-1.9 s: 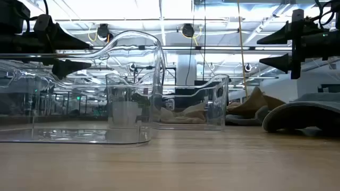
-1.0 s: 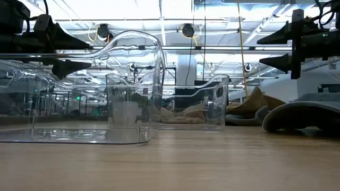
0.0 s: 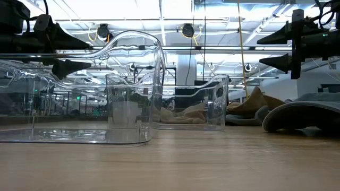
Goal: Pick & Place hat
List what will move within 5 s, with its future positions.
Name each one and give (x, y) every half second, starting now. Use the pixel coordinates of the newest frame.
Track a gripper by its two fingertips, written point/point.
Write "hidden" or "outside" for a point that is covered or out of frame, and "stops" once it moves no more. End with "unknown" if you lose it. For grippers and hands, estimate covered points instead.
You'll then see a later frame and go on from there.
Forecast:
right gripper: (257, 42)/(259, 60) (257, 42)/(259, 60) (256, 41)/(259, 59) (253, 25)/(260, 38) outside outside outside outside (254, 20)/(257, 17) (263, 40)/(264, 36) (281, 77)/(274, 72)

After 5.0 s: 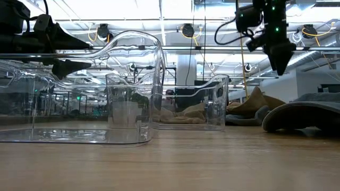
tan baseball cap: (256, 103) (256, 103) (256, 103) (258, 101) (263, 94) (267, 87) (266, 75) (244, 51) (220, 33) (198, 16) (180, 3)
left gripper: (92, 47)/(91, 65) (92, 47)/(91, 65) (92, 47)/(91, 65) (92, 47)/(91, 65) (92, 47)/(91, 65) (92, 47)/(91, 65) (92, 47)/(91, 65) (92, 47)/(91, 65) (91, 43)/(92, 62) (90, 37)/(92, 58) (89, 29)/(93, 50)
right gripper: (280, 76)/(274, 71) (281, 93)/(274, 87) (281, 107)/(275, 100) (282, 109)/(278, 103) (285, 99)/(282, 95) (287, 89)/(285, 87) (286, 80)/(284, 78) (259, 61)/(258, 58) outside outside outside

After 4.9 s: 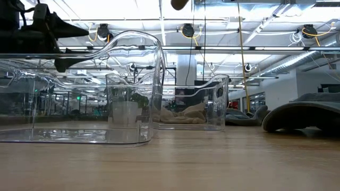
left gripper: (89, 33)/(92, 55) (89, 15)/(94, 32) (92, 0)/(98, 7) outside outside outside outside outside outside outside outside

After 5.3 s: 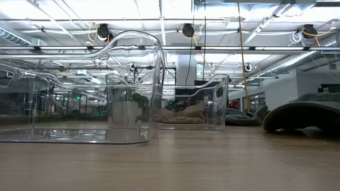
tan baseball cap: hidden hidden hidden hidden hidden hidden (190, 15) (193, 29) (198, 47) (203, 63) (205, 75)
right gripper: outside outside outside outside outside outside outside (180, 0)/(184, 1) (183, 13)/(187, 16) (187, 29)/(191, 32) (190, 39)/(195, 42)

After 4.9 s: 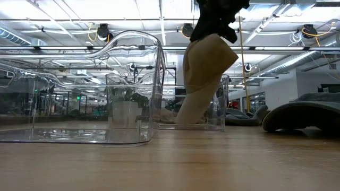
right gripper: (190, 41)/(194, 44) (191, 29)/(199, 37) (198, 14)/(205, 28) (221, 7)/(229, 19) (244, 0)/(253, 10) outside outside outside outside outside outside

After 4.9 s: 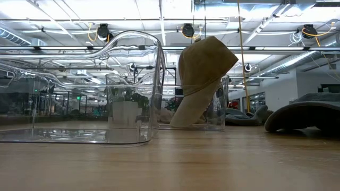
tan baseball cap: hidden hidden hidden hidden hidden (314, 21) (291, 17) (241, 9) (186, 1) (200, 2) (198, 2)

